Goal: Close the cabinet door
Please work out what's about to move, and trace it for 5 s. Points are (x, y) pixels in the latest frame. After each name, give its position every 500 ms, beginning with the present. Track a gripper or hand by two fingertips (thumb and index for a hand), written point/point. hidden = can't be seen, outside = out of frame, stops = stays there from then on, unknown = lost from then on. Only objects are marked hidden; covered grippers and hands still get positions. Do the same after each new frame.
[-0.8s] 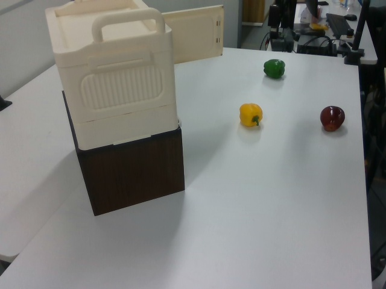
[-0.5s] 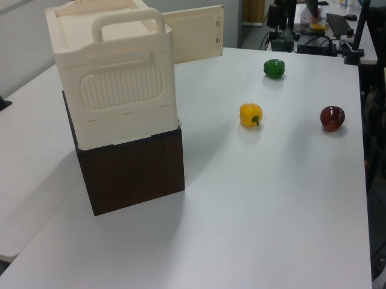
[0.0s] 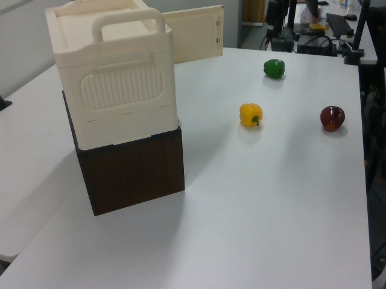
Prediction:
cream cabinet door: (189, 36) (189, 36) (189, 36) (189, 36) (189, 36) (192, 43) (181, 55) (169, 60) (165, 61) (163, 62) hidden
human hand: outside outside outside outside (381, 19)/(385, 21) (382, 23)/(385, 24) (384, 27)/(385, 28) (384, 30)/(385, 29) (384, 30)/(385, 30) (384, 31)/(385, 30) (385, 35)/(385, 33)
gripper: (278, 32)/(271, 38) (276, 35)/(273, 40) (272, 45)/(272, 45) (244, 42)/(244, 42) (224, 34)/(224, 34) (206, 37)/(206, 37) (199, 49)/(199, 49) (188, 63)/(188, 63) (181, 77)/(181, 77) (168, 71)/(168, 71) (165, 71)/(165, 71)

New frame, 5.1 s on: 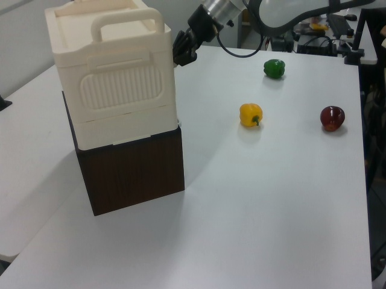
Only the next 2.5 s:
gripper: (165, 71)/(165, 71) (193, 85)/(193, 85) (250, 59)/(250, 60) (281, 45)/(275, 52) (290, 31)/(281, 39) (292, 28)/(283, 36)

